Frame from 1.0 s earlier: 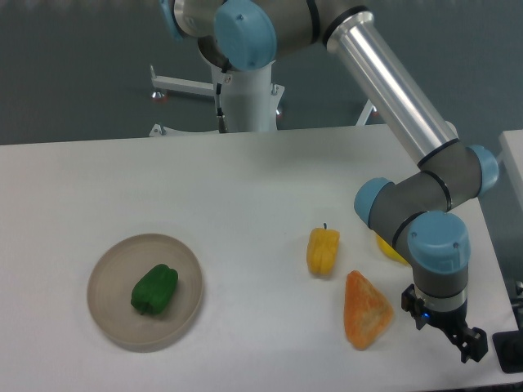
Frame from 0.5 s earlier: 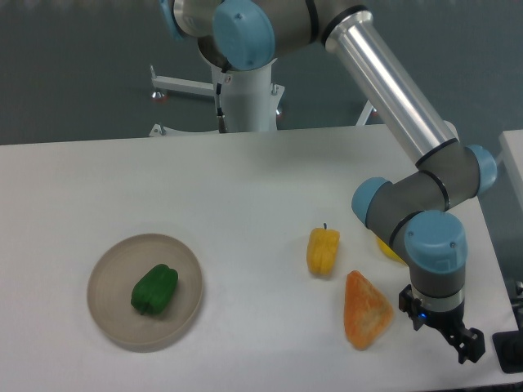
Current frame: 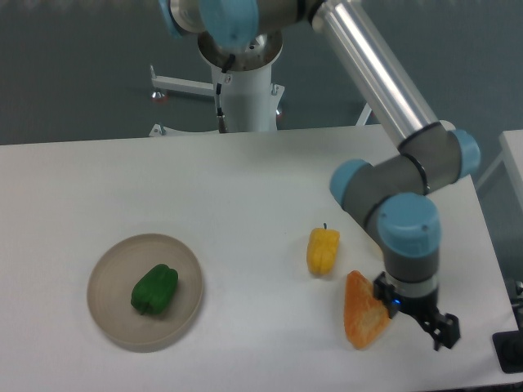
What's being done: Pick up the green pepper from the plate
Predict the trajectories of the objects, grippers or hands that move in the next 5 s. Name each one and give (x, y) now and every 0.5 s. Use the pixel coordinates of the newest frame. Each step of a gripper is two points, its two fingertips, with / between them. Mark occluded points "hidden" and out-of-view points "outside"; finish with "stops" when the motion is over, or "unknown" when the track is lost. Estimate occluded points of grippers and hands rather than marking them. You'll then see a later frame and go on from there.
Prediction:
green pepper: (154, 289) (154, 289) (154, 289) (154, 289) (154, 289) (154, 289) (155, 289) (160, 288) (174, 286) (254, 279) (309, 272)
gripper: (447, 349)/(403, 318) (360, 312)/(314, 292) (271, 289)/(227, 274) (198, 283)/(154, 266) (175, 282)/(135, 263) (175, 285)/(135, 266) (169, 287)/(140, 273) (161, 285)/(146, 278) (181, 283)/(169, 277) (273, 274)/(261, 268) (326, 267)/(314, 260)

